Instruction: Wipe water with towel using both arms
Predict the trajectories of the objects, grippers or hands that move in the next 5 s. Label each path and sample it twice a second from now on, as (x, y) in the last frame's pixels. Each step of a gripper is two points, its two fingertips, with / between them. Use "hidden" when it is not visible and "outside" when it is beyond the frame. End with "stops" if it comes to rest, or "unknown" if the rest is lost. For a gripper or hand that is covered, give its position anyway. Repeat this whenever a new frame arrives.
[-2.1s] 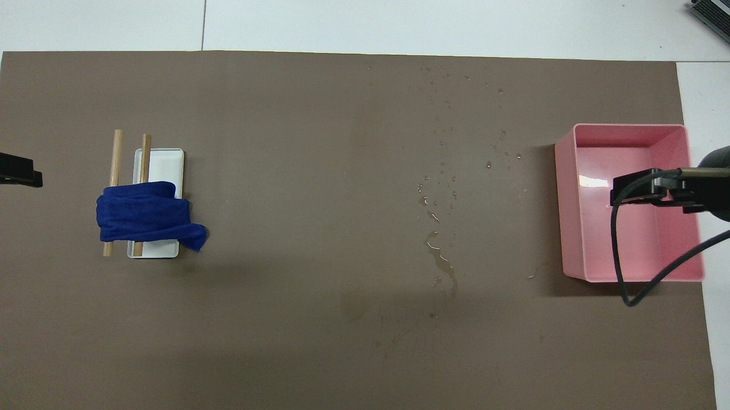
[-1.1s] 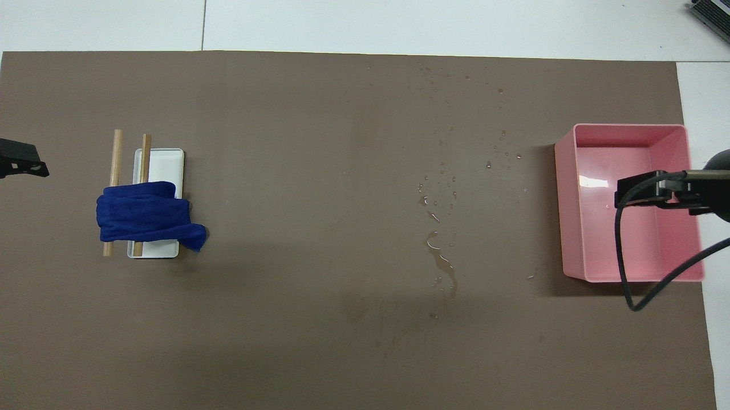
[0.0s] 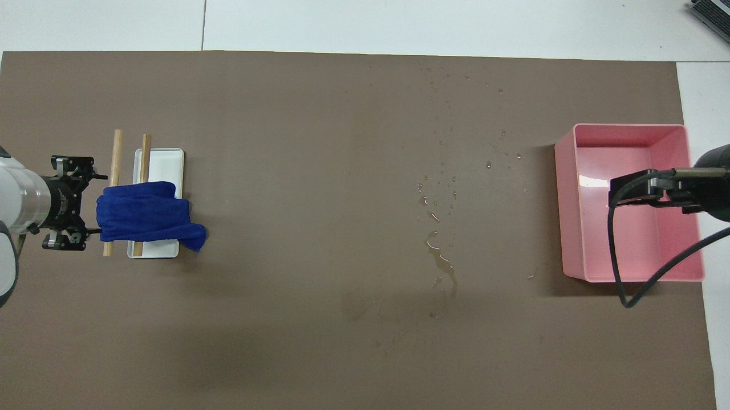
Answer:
blue towel: (148, 214) (148, 214) (148, 214) (149, 214) (152, 213) (153, 212) (154, 210) (153, 200) (176, 189) (242, 187) (317, 186)
robot's left gripper: (100, 179)/(95, 228) (113, 174)/(116, 220) (119, 173)/(123, 219) (127, 178)/(130, 217) (128, 182)/(129, 219) (127, 185)/(127, 218) (127, 190)/(126, 205) (121, 190)/(120, 198) (139, 171)/(138, 181) (224, 173)/(224, 183) (299, 176)/(301, 186)

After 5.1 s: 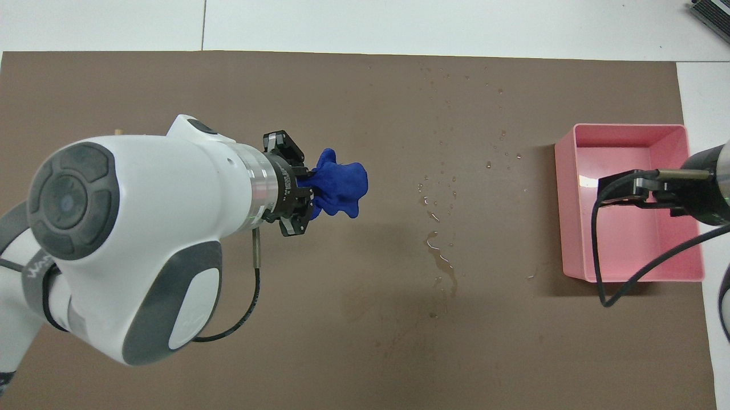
blue towel: (335, 186) (396, 187) (436, 195) (455, 199) (456, 196) (453, 195) (449, 195) (442, 196) (447, 184) (455, 152) (454, 122)
robot's left gripper: (315, 174)/(317, 184) (380, 182)/(382, 193) (417, 188)/(420, 199) (440, 193)/(444, 204) (455, 187)/(459, 198) (449, 180)/(453, 191) (447, 177)/(453, 192) (423, 143)/(450, 207) (385, 162)/(397, 228) (293, 149)/(286, 212) (193, 142)/(167, 197)
robot's right gripper: (671, 208)/(601, 199) (627, 214)/(565, 191) (547, 217)/(511, 163) (491, 210)/(466, 149) (456, 218)/(430, 161) (438, 209)/(425, 183) (430, 198)/(428, 194) (428, 198)/(428, 198) (446, 177)/(446, 177) (471, 137)/(471, 137) (456, 103)/(456, 103)

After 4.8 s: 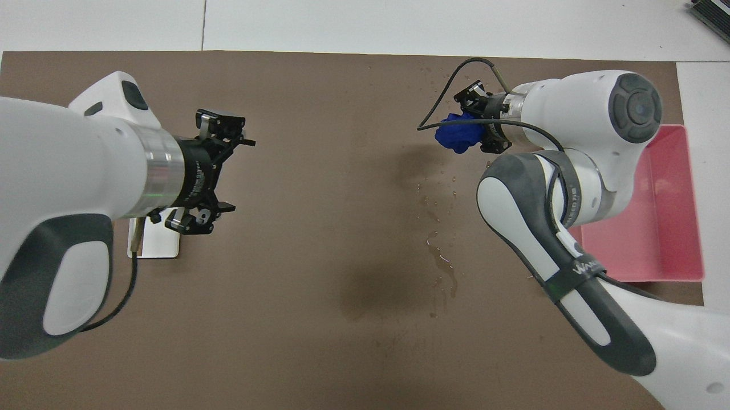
blue towel: (460, 133) (447, 110) (436, 125) (437, 154) (432, 205) (436, 249) (448, 291) (460, 314) (528, 283) (615, 227) (643, 205)
robot's left gripper: (244, 143)/(227, 202) (163, 153)/(126, 199) (100, 175)/(40, 193) (87, 174)/(22, 184) (90, 179)/(27, 184) (101, 196)/(42, 200) (107, 183)/(48, 186) (111, 175)/(52, 177) (109, 184)/(50, 182) (109, 185)/(51, 183) (104, 184)/(44, 183)
robot's right gripper: (462, 118)/(462, 118) (447, 96)/(447, 96) (433, 121)/(433, 121) (438, 155)/(438, 155) (438, 208)/(438, 208) (443, 263)/(443, 263) (463, 316)/(463, 316) (471, 330)/(471, 330) (519, 293)/(519, 293) (637, 211)/(637, 211) (646, 199)/(646, 199)

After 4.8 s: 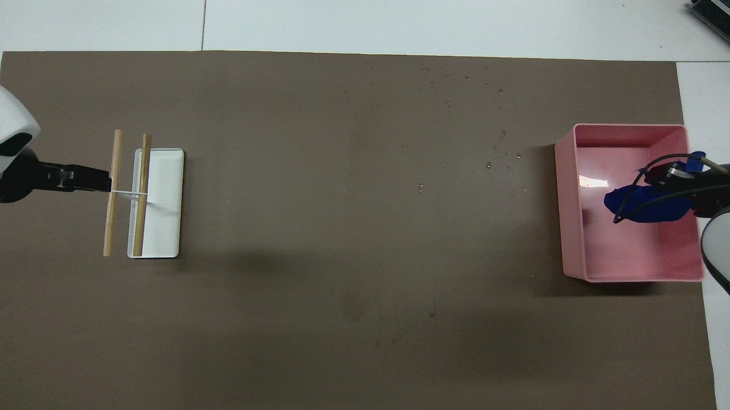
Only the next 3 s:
blue towel: (651, 202) (628, 213) (610, 221) stops
robot's right gripper: (658, 191)/(658, 191) (630, 207)/(623, 203) (651, 205)/(610, 189) (617, 190)/(566, 183) (629, 183)/(567, 177) (642, 196)/(578, 191) (641, 205)/(578, 202)

